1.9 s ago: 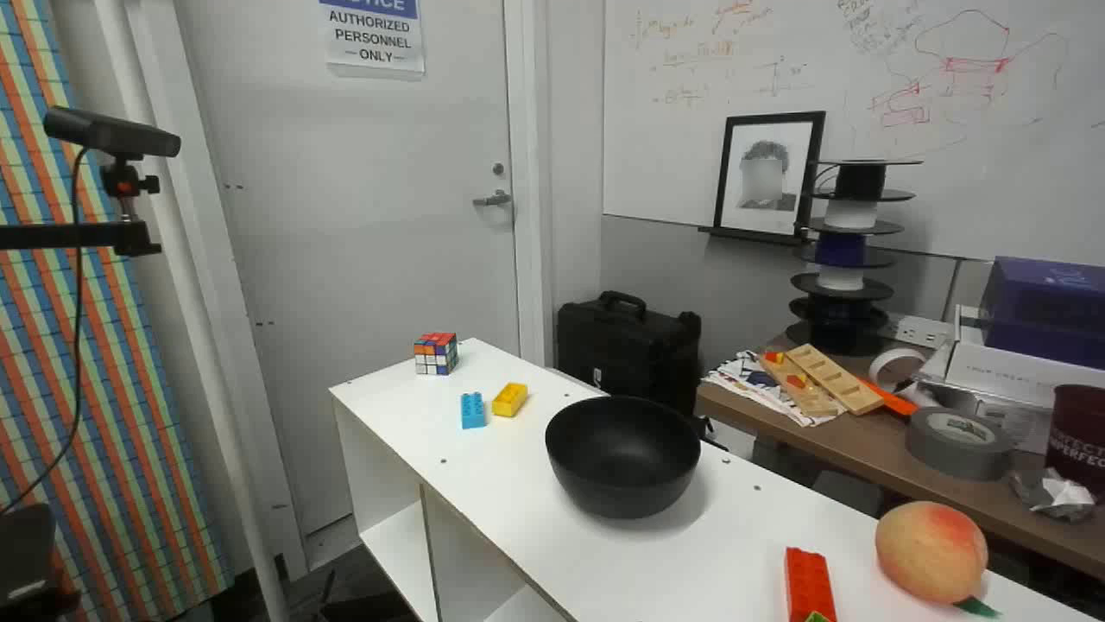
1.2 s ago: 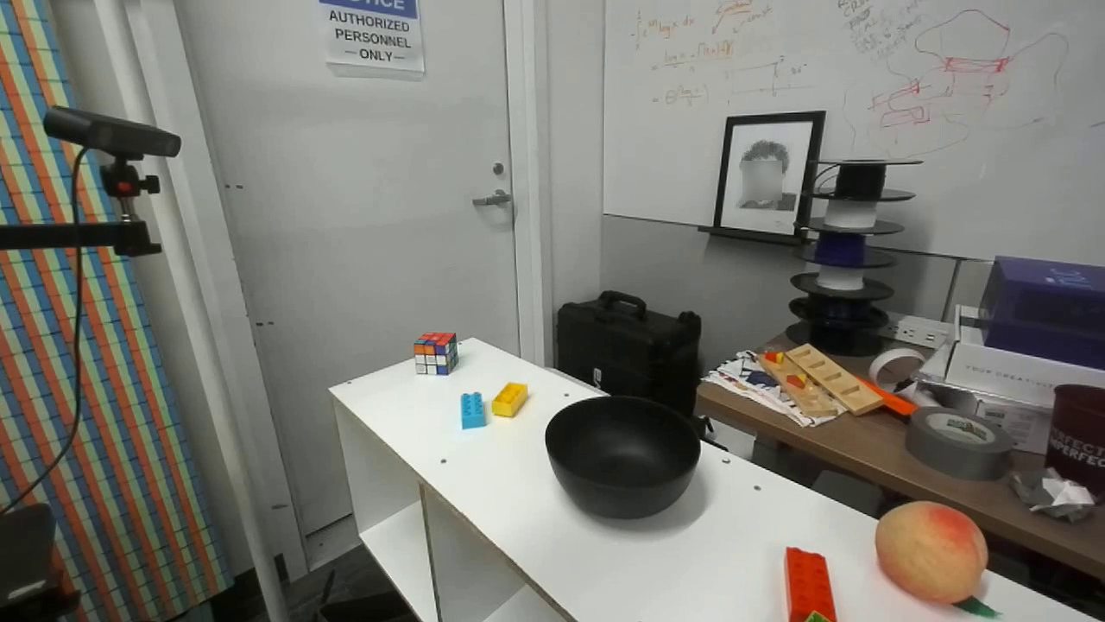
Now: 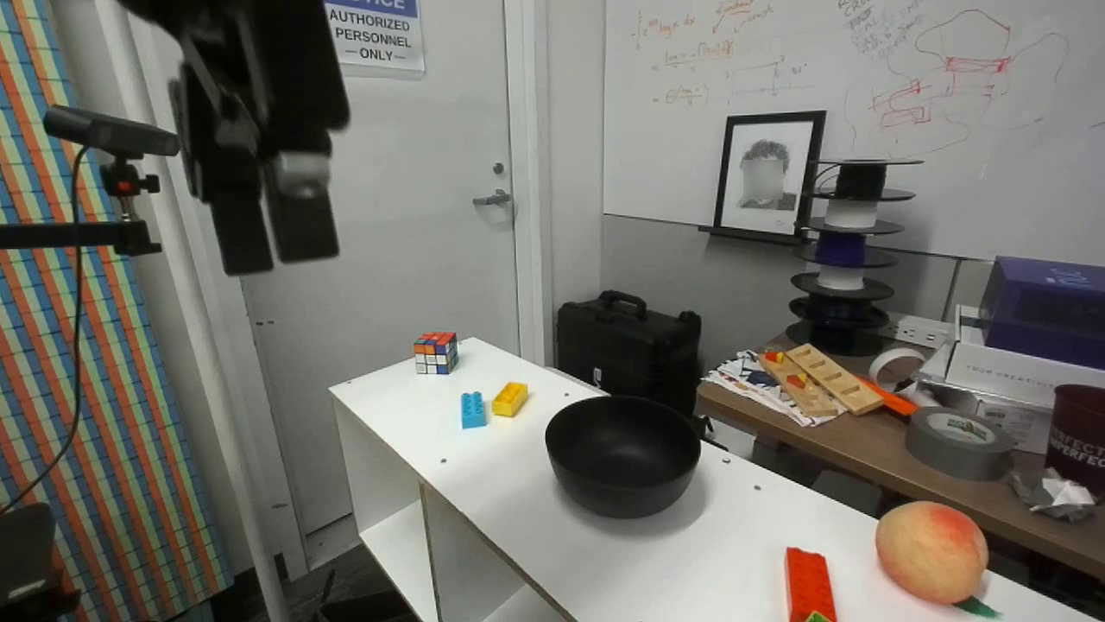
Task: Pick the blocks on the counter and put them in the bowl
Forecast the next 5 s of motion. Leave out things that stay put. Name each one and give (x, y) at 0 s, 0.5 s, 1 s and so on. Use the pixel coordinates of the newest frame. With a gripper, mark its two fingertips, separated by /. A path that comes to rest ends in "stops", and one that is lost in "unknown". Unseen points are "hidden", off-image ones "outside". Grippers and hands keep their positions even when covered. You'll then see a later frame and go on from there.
blue toy block: (473, 409) (473, 409) (473, 409) (473, 409) (473, 405) (473, 400) (473, 396) (562, 331) (651, 266) (639, 352) (624, 430)
gripper: (310, 251)/(253, 268) (453, 386)/(363, 407) (495, 408)/(424, 433) (482, 389)/(423, 406) (493, 397)/(436, 408) (478, 406)/(453, 410) (486, 391)/(464, 395) (527, 281)/(505, 283) (677, 265)/(649, 268) (664, 371)/(638, 365) (665, 408)/(631, 396)

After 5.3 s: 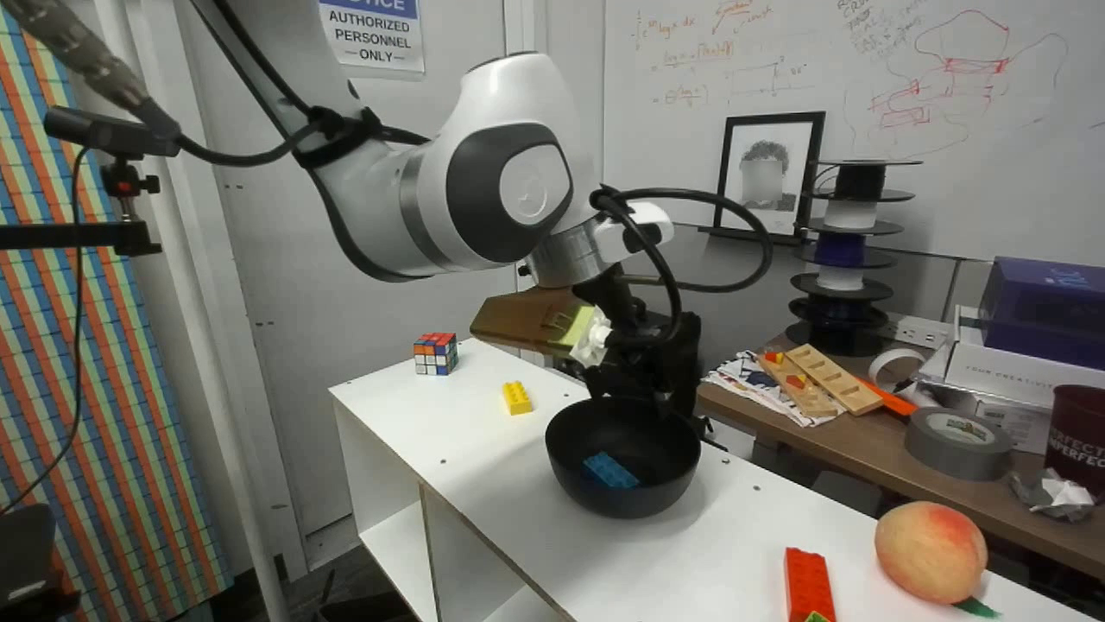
yellow toy block: (516, 397) (516, 397) (516, 397) (516, 397) (516, 397) (516, 397) (516, 397) (511, 394) (511, 394) (519, 393) (543, 360)
gripper: (660, 412)/(601, 397) (539, 397)/(480, 398) (505, 407)/(446, 422) (525, 390)/(473, 421) (528, 367)/(485, 405) (554, 374)/(511, 413) (562, 382)/(516, 416) (538, 387)/(486, 410) (535, 395)/(482, 412) (534, 405)/(505, 413) (535, 404)/(511, 410)

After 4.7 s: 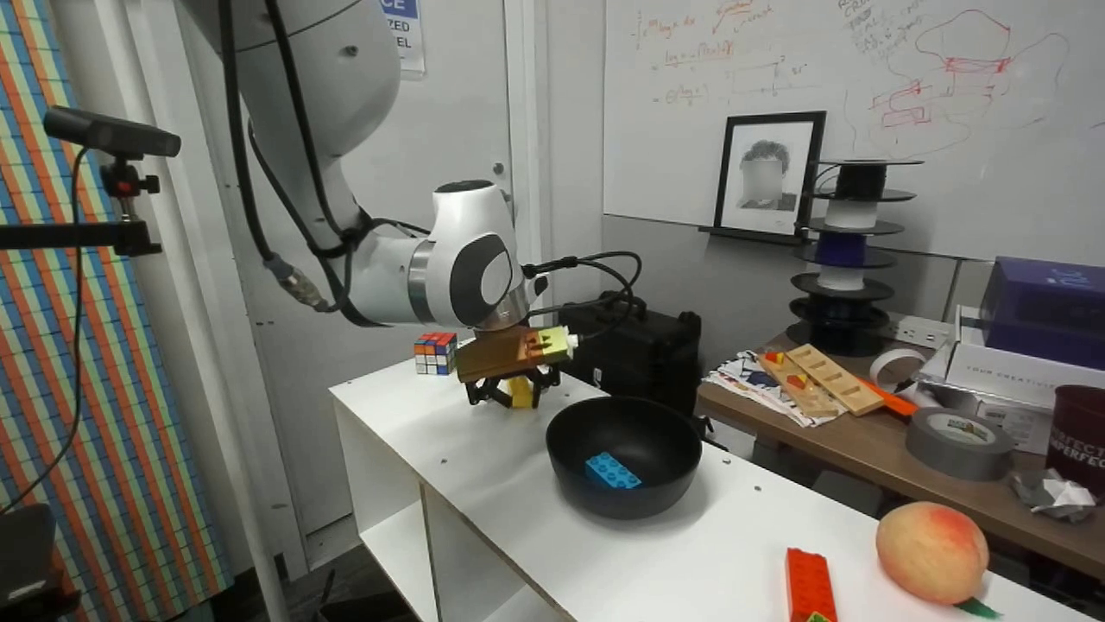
yellow toy block: (521, 392) (553, 344) (585, 296) (610, 282) (621, 336) (621, 360) (635, 451) (639, 475) stops
gripper: (534, 405)/(510, 411) (537, 397)/(514, 404) (578, 324)/(554, 333) (637, 286)/(606, 296) (630, 374)/(596, 371) (628, 377)/(600, 366) (628, 339)/(577, 320) (669, 304)/(603, 284) (645, 230)/(558, 210) (626, 210)/(535, 191) (621, 222)/(529, 199)

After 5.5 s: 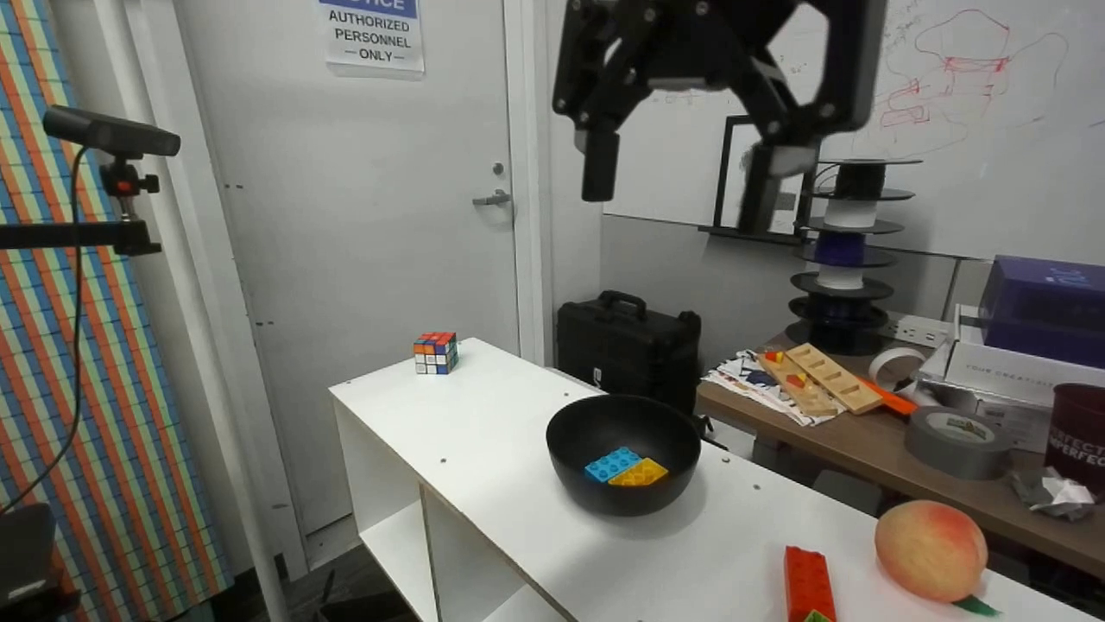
red toy block: (808, 586) (808, 586) (808, 586) (808, 586) (808, 586) (810, 586) (837, 586) (766, 529) (695, 473) (628, 421) (620, 431)
gripper: (754, 236)/(606, 208) (877, 388)/(721, 353) (903, 511)/(762, 474) (903, 555)/(774, 518) (892, 589)/(772, 550) (853, 619)/(776, 589) (859, 607)/(812, 587) (817, 477)/(778, 462) (693, 470)/(662, 457) (646, 423)/(612, 409) (654, 358)/(580, 336)

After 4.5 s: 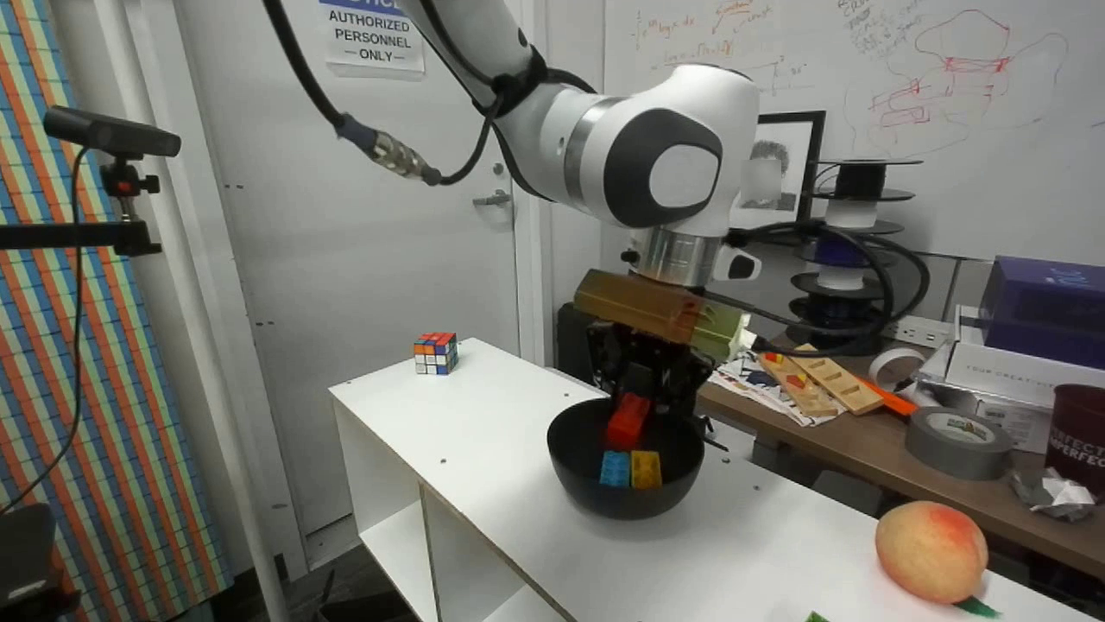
red toy block: (628, 420) (620, 430) (612, 441) (604, 451) stops
gripper: (647, 427)/(615, 415) (651, 363)/(579, 341) (803, 265)/(704, 234) outside/(975, 272) (1010, 448)/(922, 354) (949, 496)/(923, 404) (905, 527)/(920, 441) (893, 545)/(909, 459) outside/(924, 565) outside outside

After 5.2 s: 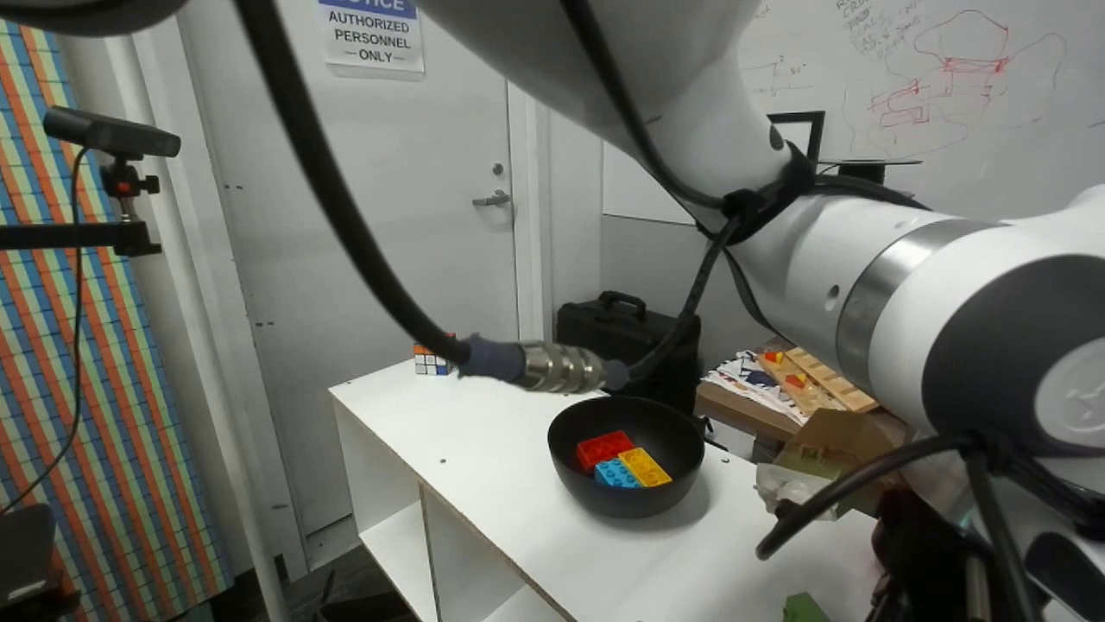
green toy block: (813, 613) (813, 613) (807, 594) (801, 573) (712, 491) (685, 451) (599, 366) (610, 368) (644, 439) stops
gripper: outside outside outside outside/(832, 611) (699, 515)/(700, 494) (688, 476)/(687, 452) (598, 393)/(599, 372) (609, 391)/(608, 371) (625, 438)/(619, 403) (604, 439)/(589, 372) (517, 445)/(503, 366)

